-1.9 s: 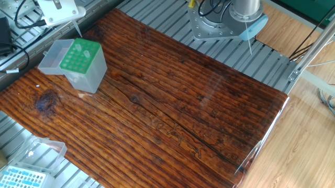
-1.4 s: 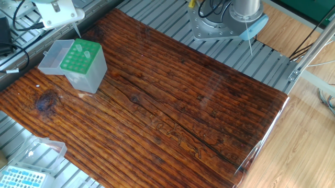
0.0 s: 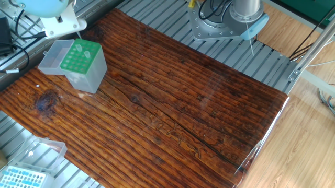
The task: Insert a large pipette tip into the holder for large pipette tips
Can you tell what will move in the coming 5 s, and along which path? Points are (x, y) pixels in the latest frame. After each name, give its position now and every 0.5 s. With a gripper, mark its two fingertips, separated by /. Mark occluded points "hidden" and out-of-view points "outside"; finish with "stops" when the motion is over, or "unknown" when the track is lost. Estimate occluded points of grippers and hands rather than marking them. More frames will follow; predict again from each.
large translucent pipette tip: (77, 30) (78, 32) (79, 34) (80, 32) (78, 23) (75, 25) (74, 26) (74, 25) (74, 25) (74, 27) (74, 29)
gripper: outside outside (64, 1)/(64, 1) (67, 1)/(67, 1) outside outside outside outside outside outside outside

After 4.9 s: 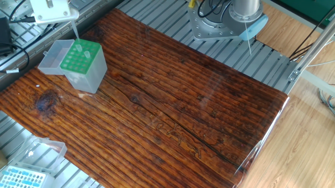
large translucent pipette tip: (74, 29) (75, 29) (75, 29) (76, 30) (76, 30) (76, 31) (76, 31) (78, 34) (79, 37) (80, 39) (80, 41)

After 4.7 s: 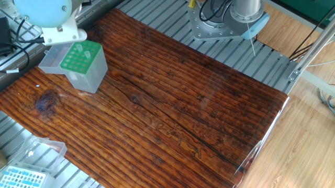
large translucent pipette tip: (80, 40) (81, 42) (81, 44) (81, 45) stops
gripper: (69, 2)/(69, 2) (69, 5)/(68, 5) (70, 8)/(70, 8) (71, 11)/(71, 11) (72, 13)/(72, 13) (72, 16)/(72, 16) (78, 18)/(71, 19) (81, 20)/(69, 22) (81, 21)/(69, 23) (89, 26)/(77, 27) (94, 36)/(83, 34)

